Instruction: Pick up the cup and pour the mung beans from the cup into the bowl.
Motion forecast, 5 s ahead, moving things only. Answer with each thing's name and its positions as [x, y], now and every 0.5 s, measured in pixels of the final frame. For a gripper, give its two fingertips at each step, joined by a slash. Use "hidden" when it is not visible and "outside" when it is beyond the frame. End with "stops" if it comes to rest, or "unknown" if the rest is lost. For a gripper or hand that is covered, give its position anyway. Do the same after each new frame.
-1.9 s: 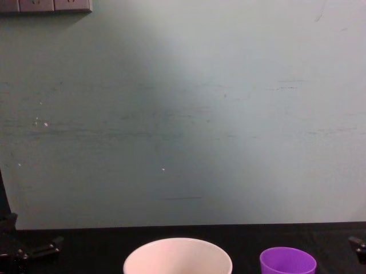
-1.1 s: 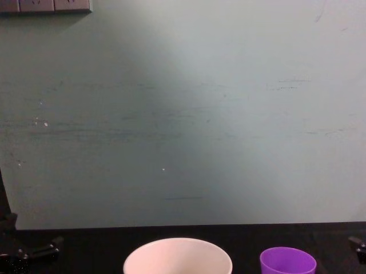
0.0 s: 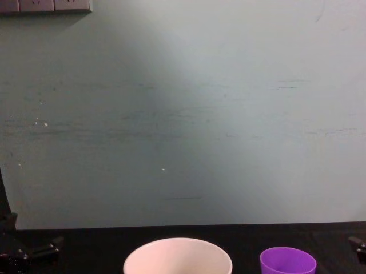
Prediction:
purple plastic cup: [288, 268] [288, 268] [288, 268] [287, 268] [284, 267] [282, 262] [290, 239] [296, 218] [298, 209] stops
right gripper: [351, 241]/[365, 224] [353, 265]/[365, 247] outside [271, 273]/[312, 262] [258, 273]/[295, 259] [255, 268]/[296, 253] [260, 235]/[305, 221] [265, 209]/[312, 196] [266, 200]/[313, 186] stops

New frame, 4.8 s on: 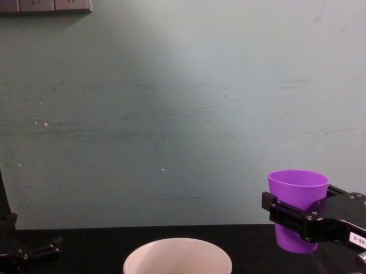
purple plastic cup: [297, 210] [297, 210] [297, 210] [297, 210] [297, 210] [297, 210] [297, 210] [289, 210] [274, 210] [255, 212] [235, 213]
right gripper: [265, 200]/[313, 187] [265, 200]/[313, 187] [265, 200]/[313, 187] [265, 200]/[313, 187] [265, 200]/[313, 187] [265, 200]/[313, 187] [265, 200]/[313, 187] [256, 206]/[299, 187] [239, 217]/[276, 187] [224, 227]/[249, 186] [214, 234]/[225, 187]

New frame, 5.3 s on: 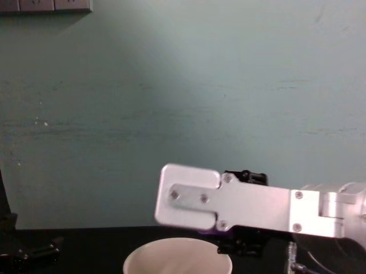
purple plastic cup: [223, 214] [217, 215] [213, 218] [209, 217] stops
mung beans: hidden hidden hidden hidden [191, 236] [193, 236] [193, 237] [193, 239] [192, 240] [193, 242] [192, 244]
right gripper: [208, 237]/[211, 188] [203, 240]/[198, 190] [201, 243]/[193, 196] [200, 243]/[187, 198] [200, 243]/[185, 199] [200, 244]/[185, 200] stops

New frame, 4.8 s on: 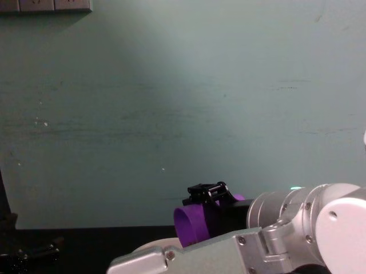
purple plastic cup: [208, 220] [207, 220] [207, 220] [206, 220] [205, 221] [202, 221] [207, 208] [238, 193] [277, 200] [291, 234] [285, 252]
right gripper: [201, 246]/[185, 203] [202, 246]/[185, 202] [202, 245]/[184, 202] [202, 245]/[182, 203] [202, 245]/[179, 205] [201, 245]/[172, 208] [203, 233]/[178, 194] [221, 214]/[222, 172] [246, 207]/[279, 176] [262, 229]/[303, 210] [257, 247]/[299, 230]

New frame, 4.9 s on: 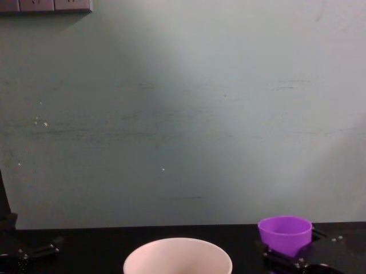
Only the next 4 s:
purple plastic cup: [285, 251] [283, 256] [281, 262] stops
right gripper: [258, 247]/[300, 229] [254, 251]/[296, 233] [250, 255]/[292, 237] [256, 229]/[298, 212] [269, 183]/[312, 168] [328, 216]/[365, 201] [332, 238]/[365, 222] [331, 236]/[365, 220] [330, 235]/[365, 219]

